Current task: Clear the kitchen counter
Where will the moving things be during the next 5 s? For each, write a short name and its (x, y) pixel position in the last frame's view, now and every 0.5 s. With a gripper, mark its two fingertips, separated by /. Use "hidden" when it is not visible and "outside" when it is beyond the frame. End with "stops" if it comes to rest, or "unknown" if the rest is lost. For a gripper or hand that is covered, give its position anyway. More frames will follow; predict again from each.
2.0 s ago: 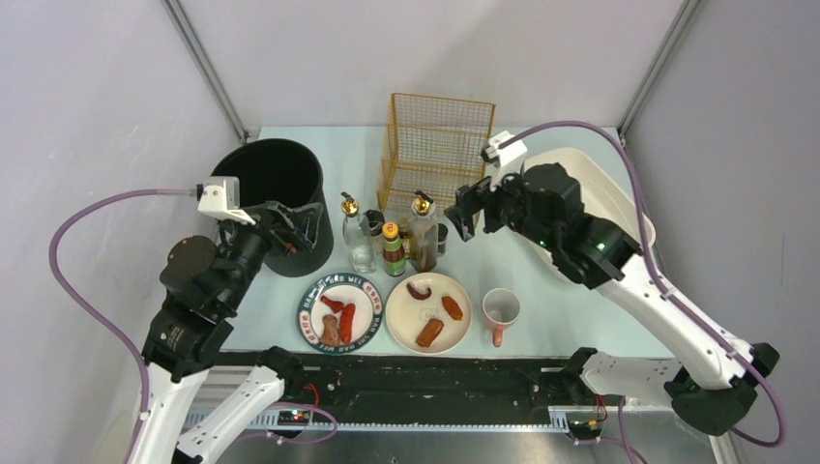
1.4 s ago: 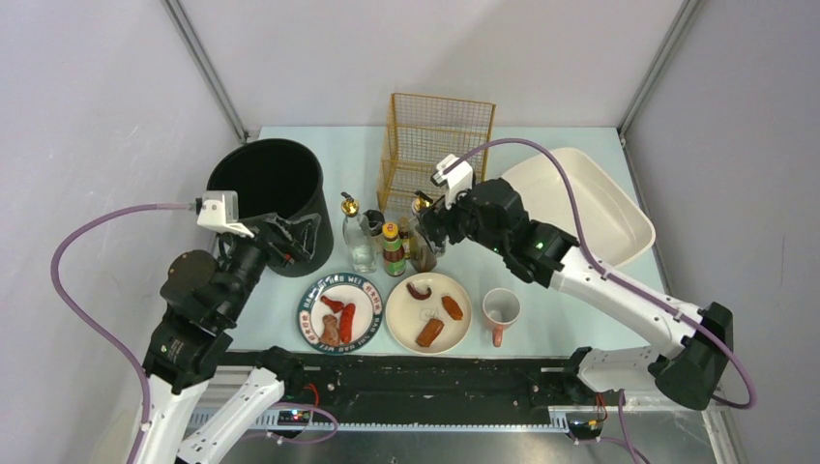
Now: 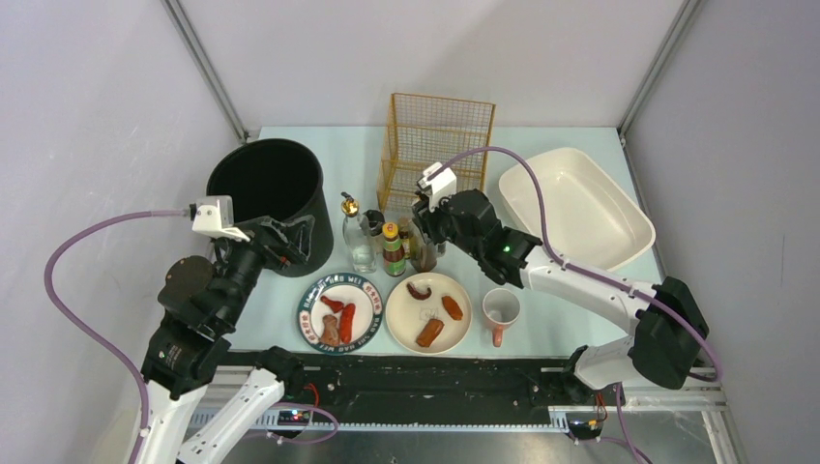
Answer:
glass bottle with brown liquid: (423, 236) (426, 236) (436, 230) (452, 191) (460, 129) (465, 83) (473, 67) (472, 72) (469, 83) (471, 109) (473, 132)
robot's right gripper: (414, 218)/(426, 209) (416, 216)/(425, 210) (432, 206)/(442, 199) (446, 177)/(457, 170) (472, 90)/(486, 87) (468, 33)/(482, 30) (469, 28)/(483, 26) (471, 36)/(483, 35) (471, 44)/(483, 43) (474, 73)/(485, 73) (474, 102)/(485, 102)

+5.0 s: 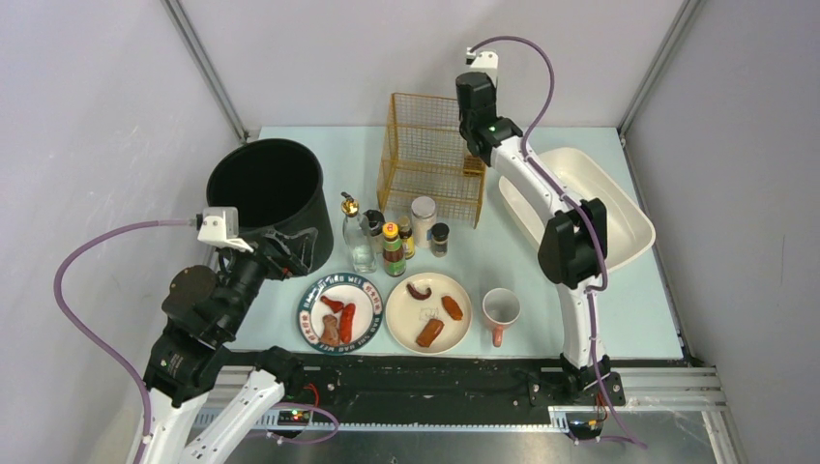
robot's left gripper: (274, 227)/(313, 228) (273, 230)/(312, 231) (271, 232)/(310, 233) (264, 233)/(303, 234) (259, 233)/(298, 232) stops
robot's right gripper: (474, 101)/(485, 102) (475, 103)/(490, 105) (468, 103)/(500, 105) (447, 126)/(484, 117) (404, 200)/(430, 173) (369, 230)/(386, 200) (347, 231)/(363, 202) (342, 223)/(358, 198) (344, 219)/(356, 203) (343, 217)/(350, 207) (343, 220)/(349, 210)

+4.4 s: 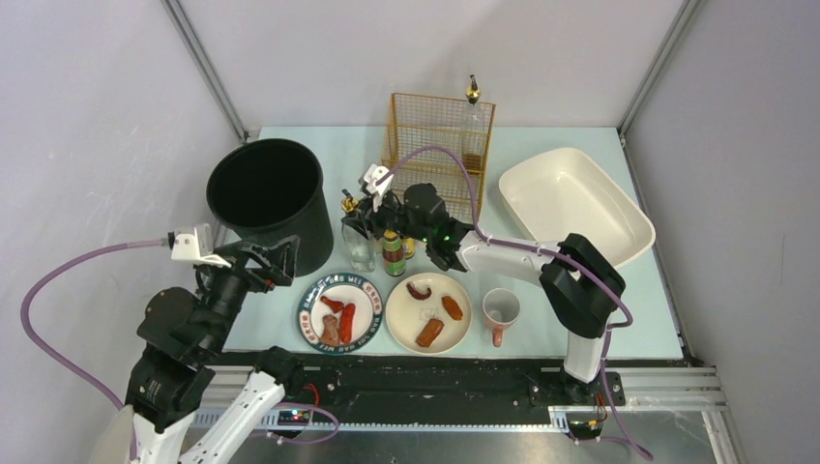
clear glass bottle with gold spout: (357, 236) (357, 235) (356, 202) (355, 169) (376, 133) (396, 107) (415, 81) (417, 85) (416, 96) (417, 113) (419, 126)
robot's right gripper: (344, 217)/(350, 207) (343, 220)/(349, 210) (338, 207)/(345, 195) (334, 147)/(343, 134) (375, 64)/(388, 55) (399, 50)/(412, 43) (399, 46)/(409, 38) (401, 41)/(411, 33) (400, 59)/(409, 52) (405, 81)/(414, 75) (407, 94)/(417, 89)

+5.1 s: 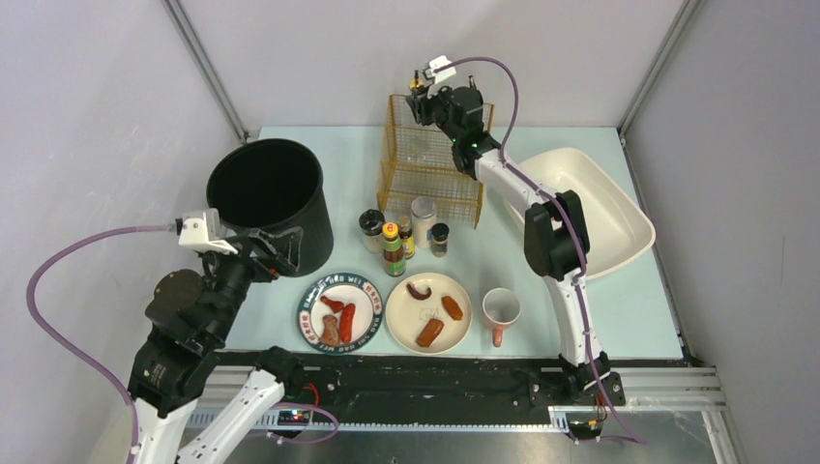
sauce bottle with green label: (393, 250) (393, 250) (393, 250) (393, 250) (393, 250) (393, 250) (393, 250) (392, 250) (390, 252) (392, 236) (418, 184)
robot's right gripper: (408, 97)/(417, 92) (399, 104)/(418, 94) (405, 103)/(436, 89) (409, 139)/(441, 120) (394, 210)/(421, 191) (382, 236)/(407, 219) (380, 236)/(393, 226) (379, 237)/(393, 227) (380, 239)/(390, 231) (384, 222)/(395, 212) (425, 147)/(439, 140)

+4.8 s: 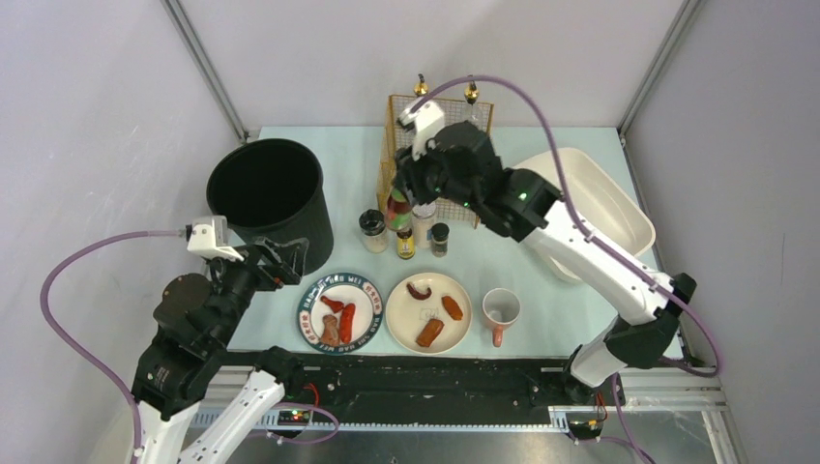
sauce bottle with green label: (400, 203) (442, 160) (454, 141) (460, 136) (463, 151) (466, 166) stops
robot's right gripper: (396, 180)/(409, 171) (442, 124)/(456, 119) (448, 110)/(462, 106) (454, 101)/(468, 99) (458, 129)/(471, 126) (461, 143)/(473, 140) (458, 141)/(482, 138) (450, 135)/(481, 129) (403, 186)/(435, 171) (401, 206)/(435, 197) (405, 212)/(438, 205)

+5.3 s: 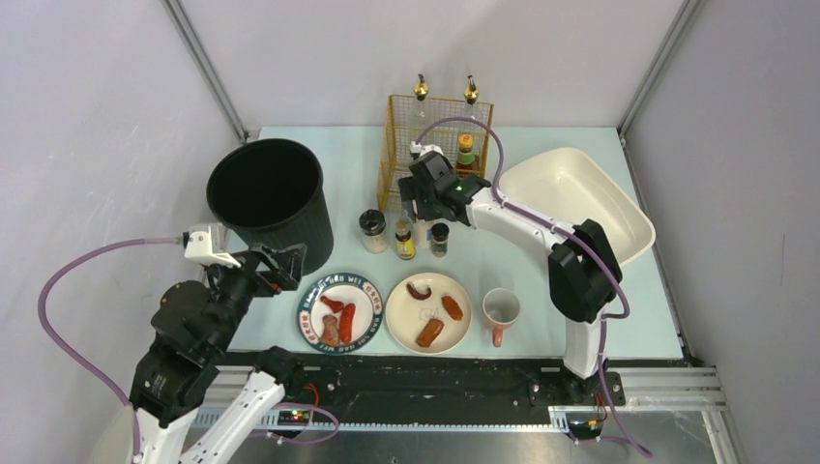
white spice jar with silver lid: (423, 219) (423, 223) (418, 197) (428, 145) (424, 136) (422, 141) (436, 153) (443, 169) stops
robot's right gripper: (409, 215)/(437, 209) (413, 216)/(435, 209) (406, 183)/(429, 175) (425, 128)/(450, 123) (416, 123)/(440, 118) (413, 127)/(436, 123) (426, 143)/(449, 139) (433, 157)/(454, 154) (429, 156)/(454, 154) (413, 140)/(447, 131) (386, 194)/(417, 177)

